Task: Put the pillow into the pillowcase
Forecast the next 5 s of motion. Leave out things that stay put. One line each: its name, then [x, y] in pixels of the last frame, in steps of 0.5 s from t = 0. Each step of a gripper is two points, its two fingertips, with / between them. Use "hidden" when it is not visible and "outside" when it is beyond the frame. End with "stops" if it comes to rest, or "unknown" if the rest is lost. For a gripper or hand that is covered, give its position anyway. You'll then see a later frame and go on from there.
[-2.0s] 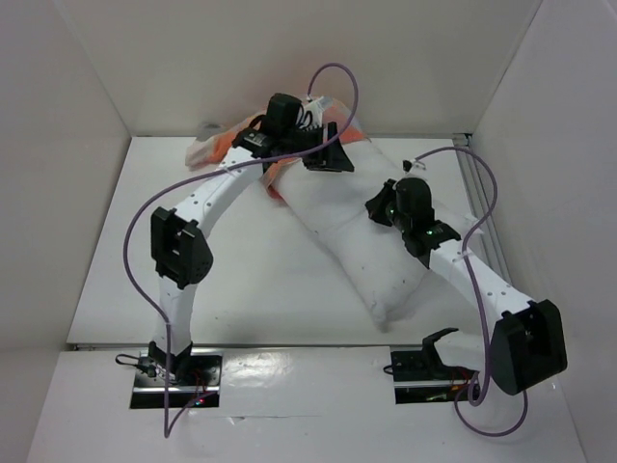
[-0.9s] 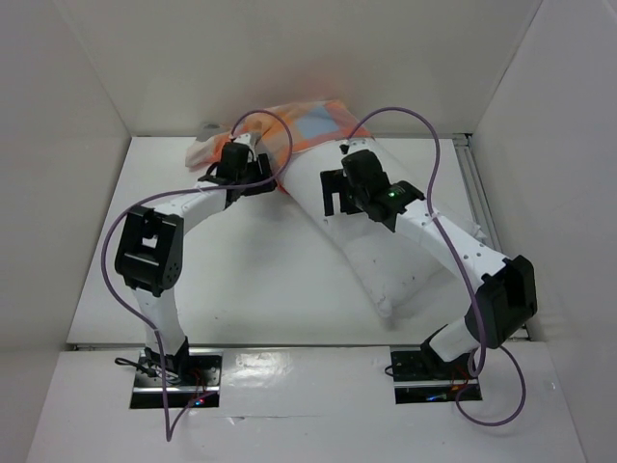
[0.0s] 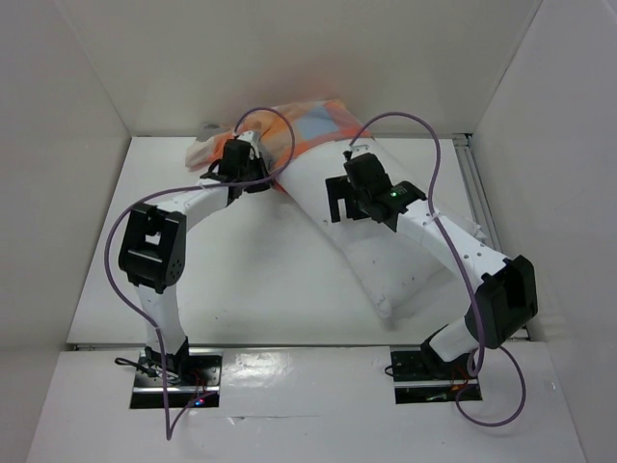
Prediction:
white pillow: [373, 214] [363, 200] [344, 201] [327, 212] [326, 214] [326, 214] [325, 209] [321, 188] [313, 208] [317, 206] [318, 205]
orange checked pillowcase: [281, 138] [274, 134] [250, 214] [216, 235] [214, 236] [214, 236] [217, 228] [235, 181] [229, 188] [223, 184] [222, 183]
robot's left gripper: [271, 183]/[272, 182] [296, 171]/[296, 171] [336, 191]/[336, 191] [302, 183]/[313, 187] [257, 148]/[277, 144] [244, 176]/[263, 175] [258, 173]/[258, 173] [333, 150]/[333, 150] [319, 160]/[329, 160] [247, 187]/[267, 188] [243, 249]/[264, 248]
robot's right gripper: [336, 212]/[369, 206] [352, 188]/[352, 188] [349, 180]/[349, 180] [332, 204]/[332, 204] [329, 198]/[363, 198] [371, 180]/[404, 185] [368, 190]/[368, 190] [352, 174]/[352, 174] [354, 210]/[354, 210] [338, 195]/[370, 197] [330, 188]/[364, 186]

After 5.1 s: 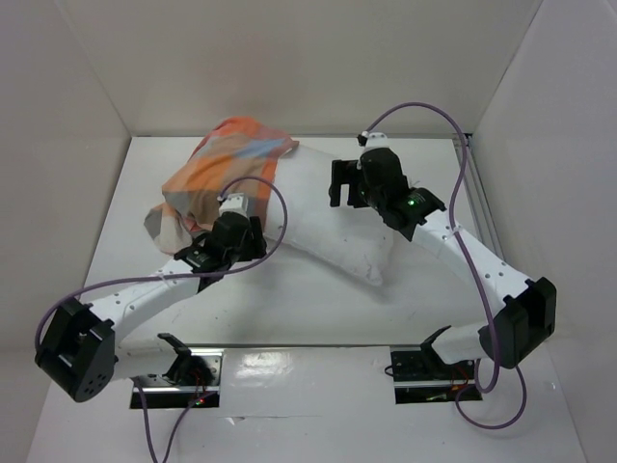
white pillow: [318, 205] [318, 205] [319, 204] [321, 202] [322, 193] [334, 211] [303, 197] [304, 190] [322, 167] stops
orange checked pillowcase: [222, 183] [222, 183] [225, 182] [230, 181] [233, 187] [210, 252] [217, 158] [217, 160] [235, 147] stops
robot's left gripper: [244, 245]/[265, 243] [247, 228]/[261, 226] [245, 226]/[245, 226] [288, 211]/[288, 211] [319, 205]/[319, 205] [306, 173]/[306, 173] [301, 163]/[306, 162] [274, 111]/[301, 110] [236, 152]/[263, 152] [240, 163]/[265, 163] [241, 167]/[247, 167]
robot's right gripper: [331, 191]/[364, 188] [334, 196]/[367, 193] [338, 207]/[372, 203] [344, 235]/[344, 235] [345, 205]/[345, 205] [377, 183]/[377, 183] [339, 172]/[360, 177] [394, 114]/[430, 124] [347, 184]/[378, 183] [352, 185]/[382, 188] [362, 183]/[393, 188]

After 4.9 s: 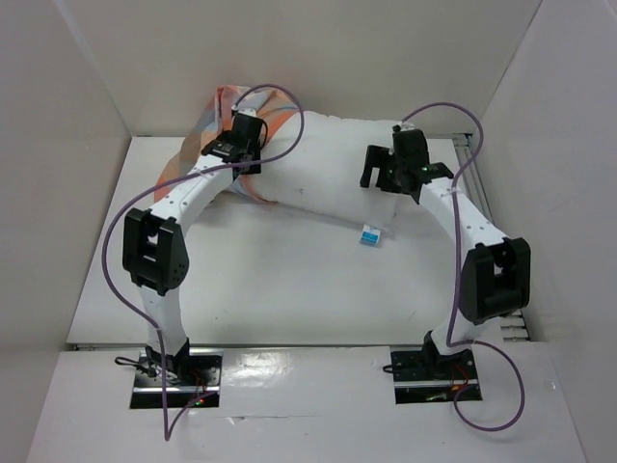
white pillow: [322, 167] [319, 165] [329, 188] [343, 187] [324, 185] [323, 181] [323, 179] [323, 179] [330, 181] [329, 181] [320, 188]
orange checked pillowcase: [233, 149] [233, 149] [255, 213] [259, 207] [249, 165] [246, 169] [243, 169] [243, 167] [244, 172] [245, 173] [235, 190]
robot's left gripper: [238, 167]/[251, 166] [284, 169]/[284, 169] [348, 170]/[348, 170] [340, 153]/[340, 153] [320, 182]/[335, 184] [249, 190]/[252, 190] [250, 243]/[272, 240] [262, 223]/[262, 223] [267, 211]/[267, 211] [272, 210]/[272, 210] [337, 204]/[337, 204]
robot's right gripper: [362, 182]/[392, 187] [358, 185]/[358, 185] [359, 172]/[359, 172] [377, 177]/[377, 177] [356, 202]/[356, 202] [362, 192]/[362, 192] [360, 188]/[360, 188] [361, 186]/[361, 186] [364, 184]/[394, 191] [374, 221]/[393, 225] [335, 185]/[335, 185]

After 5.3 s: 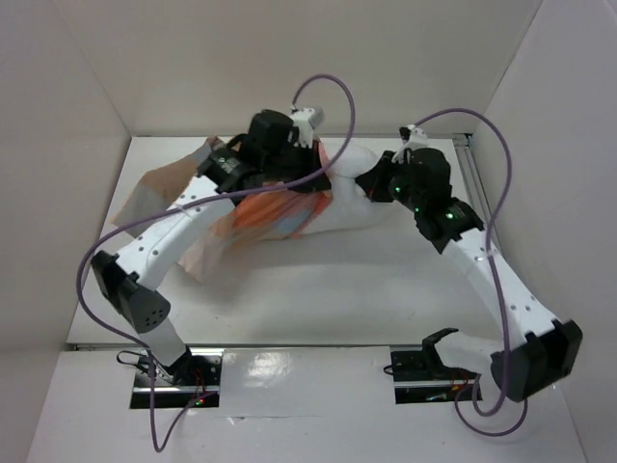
white pillow: [314, 193] [342, 210] [328, 212] [313, 213] [299, 207] [291, 160] [295, 190] [286, 214] stops
orange checked pillowcase: [228, 202] [253, 200] [253, 186] [252, 172] [248, 157] [235, 135] [232, 175] [226, 204] stops
robot's left gripper: [331, 186]/[331, 186] [307, 138]/[307, 138] [286, 142]/[302, 142] [263, 181]/[287, 184] [262, 195]/[262, 195] [328, 123]/[328, 123] [342, 207]/[343, 207] [284, 165]/[284, 165] [261, 284]/[281, 289] [266, 269]/[282, 272] [268, 258]/[268, 258]
robot's right gripper: [358, 179]/[358, 179] [373, 173]/[373, 173] [381, 158]/[409, 172] [375, 203]/[402, 214] [344, 230]/[363, 238] [335, 138]/[335, 138] [339, 213]/[343, 215] [345, 192]/[370, 198] [347, 231]/[372, 236] [342, 235]/[366, 241] [344, 241]/[369, 245]

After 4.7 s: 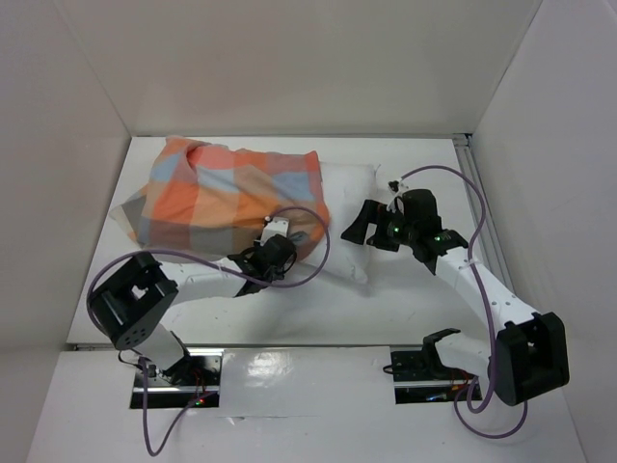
white pillow: [287, 213] [288, 209] [280, 201] [295, 227] [299, 234] [302, 235] [302, 235] [302, 235] [302, 235] [289, 218] [302, 232]
orange checked pillowcase: [227, 202] [227, 199] [223, 195] [203, 235] [222, 230] [230, 228] [230, 223] [229, 223] [229, 223] [234, 207] [244, 237]
robot's left gripper: [268, 262]/[278, 264] [269, 250]/[269, 250] [319, 244]/[319, 244] [312, 174]/[312, 174] [309, 169]/[326, 170] [289, 146]/[311, 150] [290, 199]/[308, 205] [292, 209]/[307, 213] [297, 219]/[301, 220] [368, 213]/[368, 213] [395, 199]/[395, 199]
robot's right gripper: [342, 235]/[366, 241] [343, 244]/[367, 248] [318, 218]/[318, 218] [357, 184]/[357, 184] [354, 183]/[380, 194] [395, 170]/[426, 182] [364, 220]/[389, 229] [380, 224]/[408, 234] [369, 242]/[395, 250] [335, 226]/[335, 226] [339, 195]/[339, 195]

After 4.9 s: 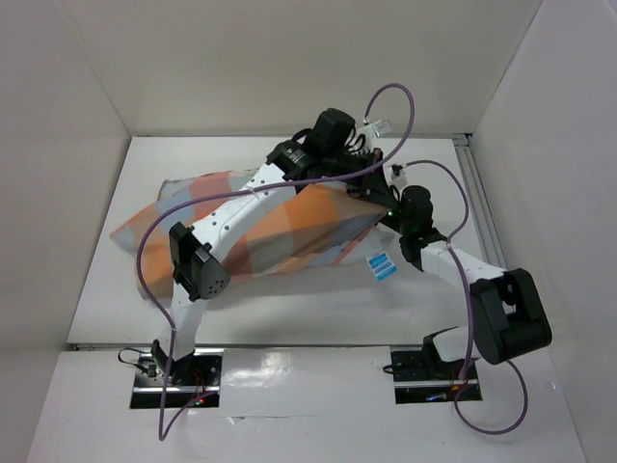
white pillow: [307, 227] [286, 248] [287, 242] [288, 241] [302, 212] [301, 205] [300, 202] [300, 201] [300, 200] [288, 211] [283, 230]
orange checked pillowcase: [251, 230] [223, 263] [241, 256] [241, 252] [272, 207] [254, 199] [253, 197] [252, 195] [252, 194] [227, 214] [227, 230]
robot's left gripper: [397, 207]/[397, 207] [338, 194]/[359, 198] [216, 272]/[244, 266] [240, 242]/[240, 242] [256, 177]/[280, 177] [288, 279]/[307, 286] [296, 281]/[318, 285] [297, 267]/[316, 267] [301, 258]/[301, 258] [343, 239]/[343, 239] [326, 169]/[326, 169]
robot's right gripper: [336, 205]/[336, 205] [333, 209]/[342, 215] [352, 223]/[378, 230] [352, 240]/[352, 240] [357, 239]/[357, 239] [352, 224]/[352, 224] [352, 216]/[352, 216] [352, 213]/[352, 213] [353, 212]/[353, 212] [336, 202]/[336, 202] [357, 217]/[357, 218]

